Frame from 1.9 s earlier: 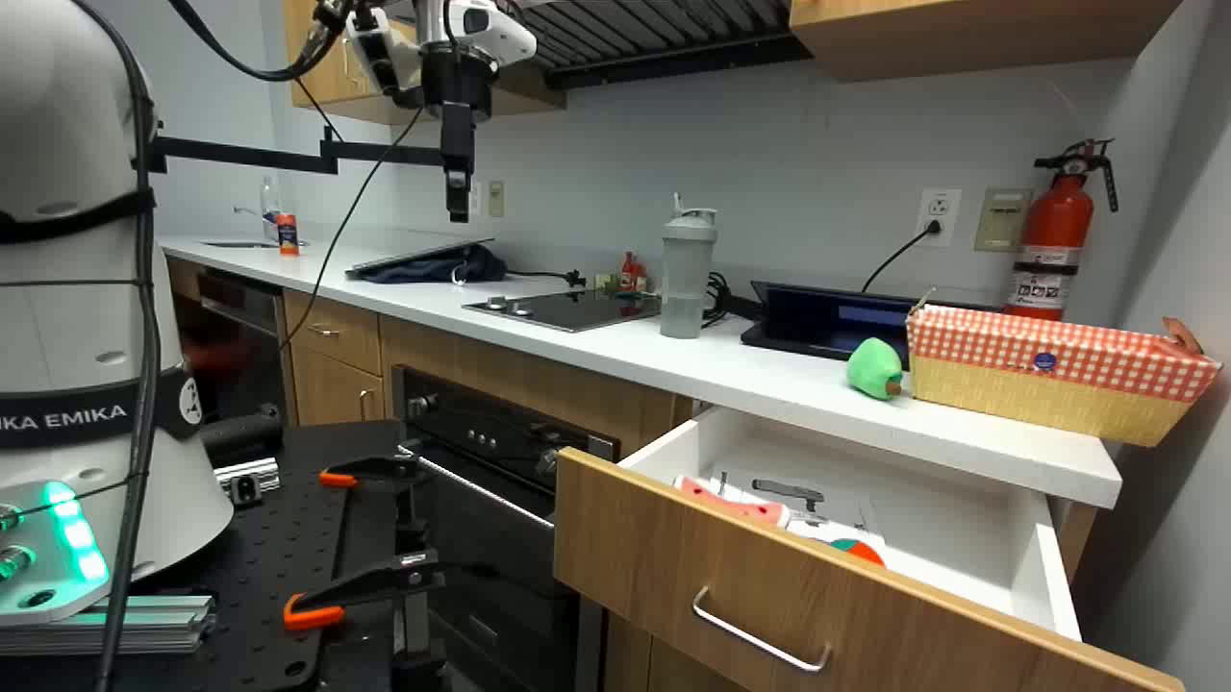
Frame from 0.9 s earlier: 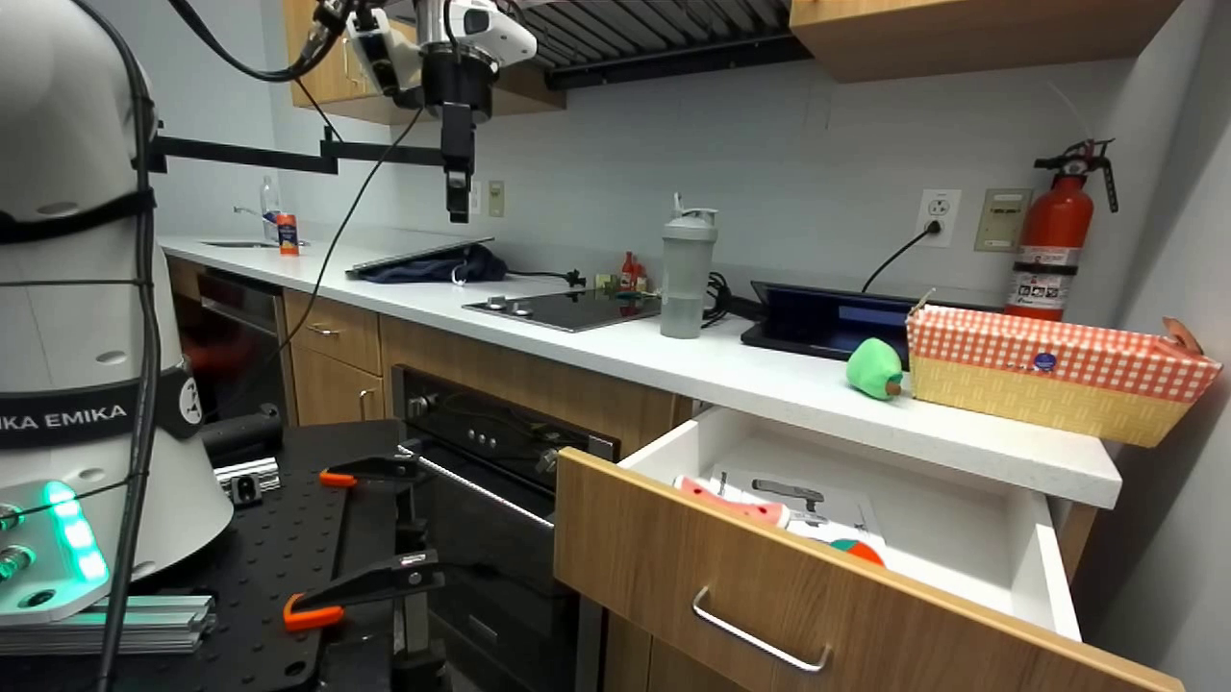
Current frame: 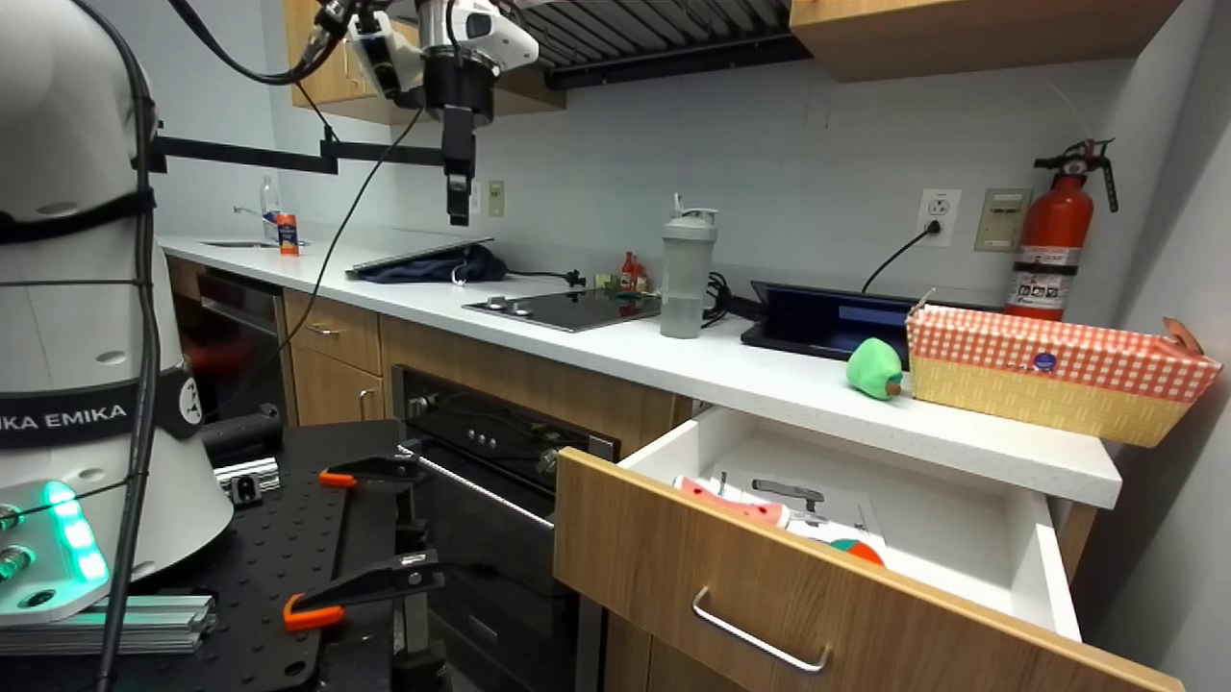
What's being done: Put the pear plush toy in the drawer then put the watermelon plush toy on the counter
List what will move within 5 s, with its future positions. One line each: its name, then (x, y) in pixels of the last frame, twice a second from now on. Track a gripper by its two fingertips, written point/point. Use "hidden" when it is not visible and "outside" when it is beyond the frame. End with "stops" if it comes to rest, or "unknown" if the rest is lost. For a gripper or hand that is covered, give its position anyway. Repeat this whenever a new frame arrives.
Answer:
gripper: (461, 213)/(462, 223) (483, 223)/(482, 234) (521, 249)/(521, 259) (569, 279)/(570, 287) (628, 313)/(626, 314) (686, 334)/(674, 326) (732, 336)/(708, 320) (772, 334)/(738, 317) (797, 346)/(761, 327) (840, 379)/(799, 358) (861, 335)/(819, 319)

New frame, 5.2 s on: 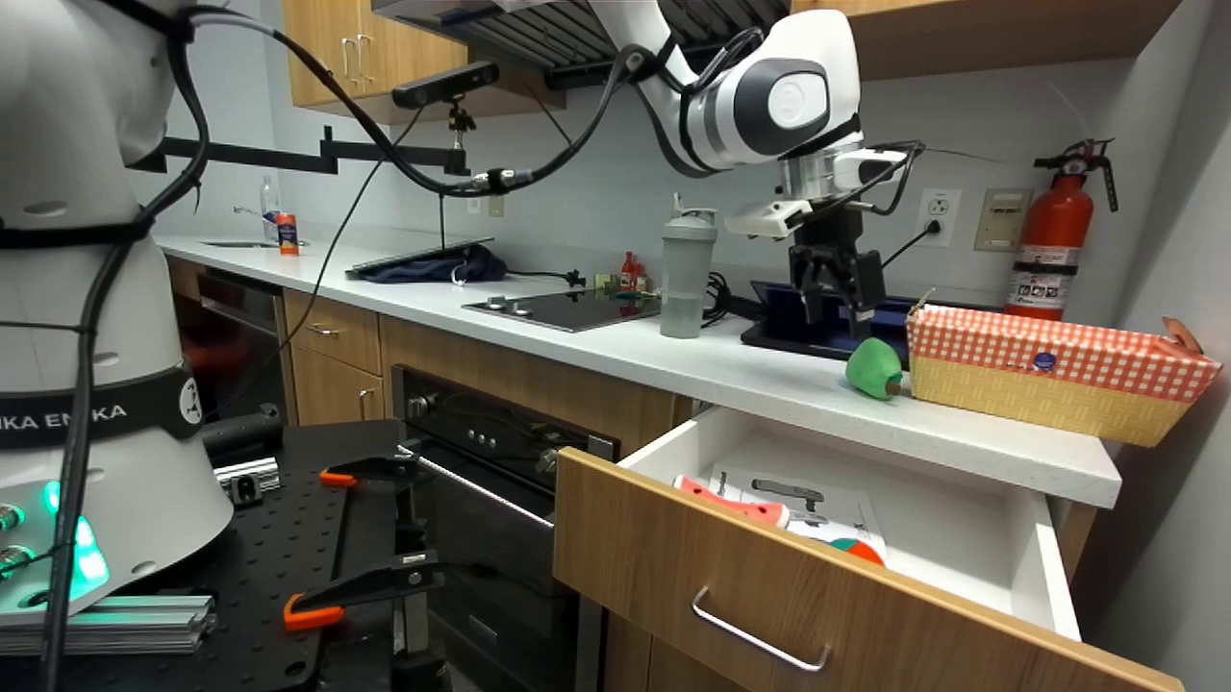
green pear plush toy: (875, 369) (875, 369) (875, 369) (875, 369) (877, 373) (878, 372) (870, 379) (860, 388) (833, 415) (816, 473) (796, 540)
gripper: (860, 336)/(818, 321) (869, 352)/(827, 337) (883, 352)/(841, 338) (894, 362)/(852, 349) (881, 367)/(862, 361) (876, 364)/(871, 362) (875, 368)/(870, 366) (857, 380)/(853, 378) (830, 403)/(826, 402) (816, 425)/(805, 420) (820, 416)/(786, 404)

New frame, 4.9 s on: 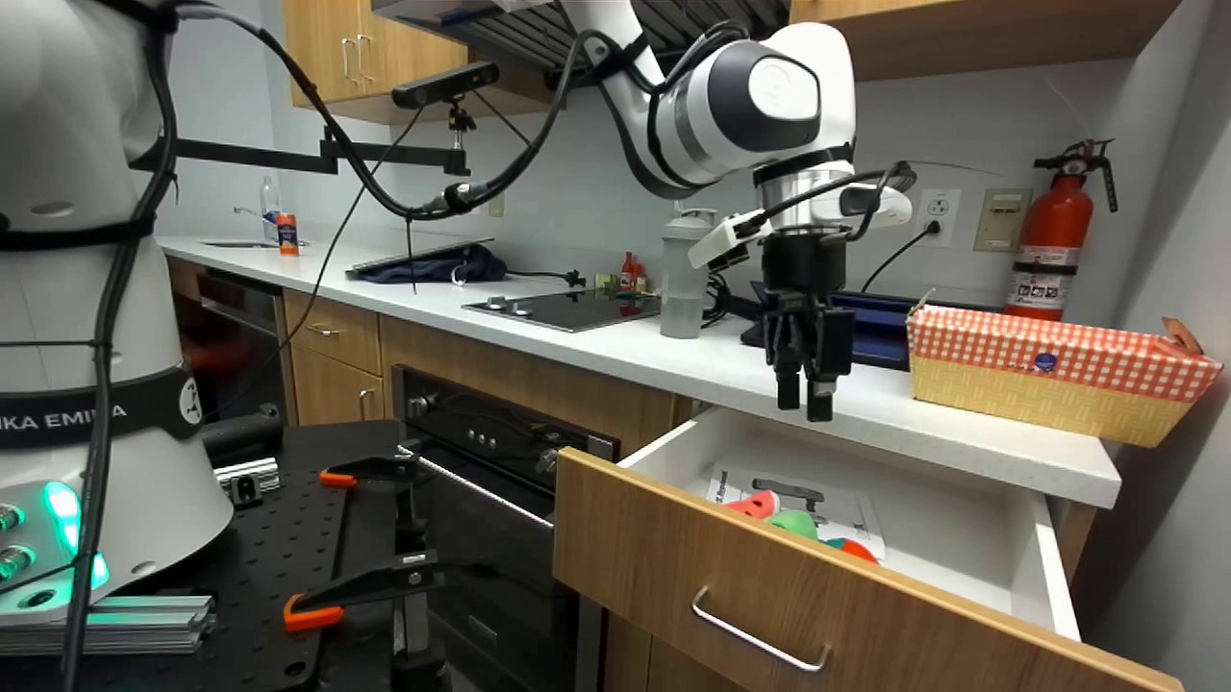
watermelon slice plush toy: (737, 517) (737, 519) (737, 519) (737, 519) (737, 519) (737, 519) (737, 519) (735, 517) (735, 504) (736, 475) (738, 441)
gripper: (819, 420)/(791, 409) (818, 415)/(779, 401) (777, 437)/(743, 420) (728, 441)/(699, 424) (716, 462)/(688, 443) (722, 487)/(694, 465) (754, 510)/(722, 486) (758, 530)/(735, 511) (756, 527)/(750, 522) (758, 501)/(755, 499) (755, 459)/(752, 457)

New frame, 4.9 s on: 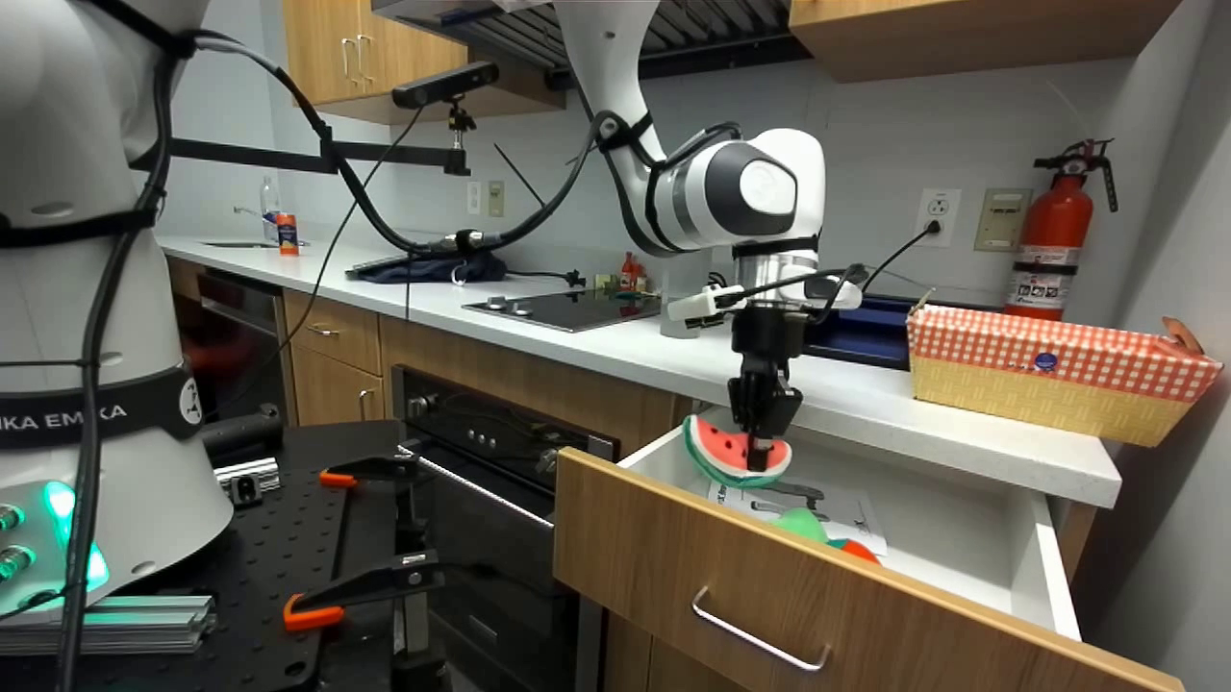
watermelon slice plush toy: (737, 454) (743, 406) (750, 352) (748, 339) (748, 344) stops
gripper: (756, 470)/(752, 468) (765, 423)/(761, 421) (769, 361)/(766, 359) (768, 349)/(765, 348) (766, 360)/(763, 359) (773, 360)/(757, 352) (785, 358)/(759, 346) (800, 345)/(773, 333) (813, 326)/(782, 314) (805, 319)/(770, 301) (795, 297)/(757, 278)

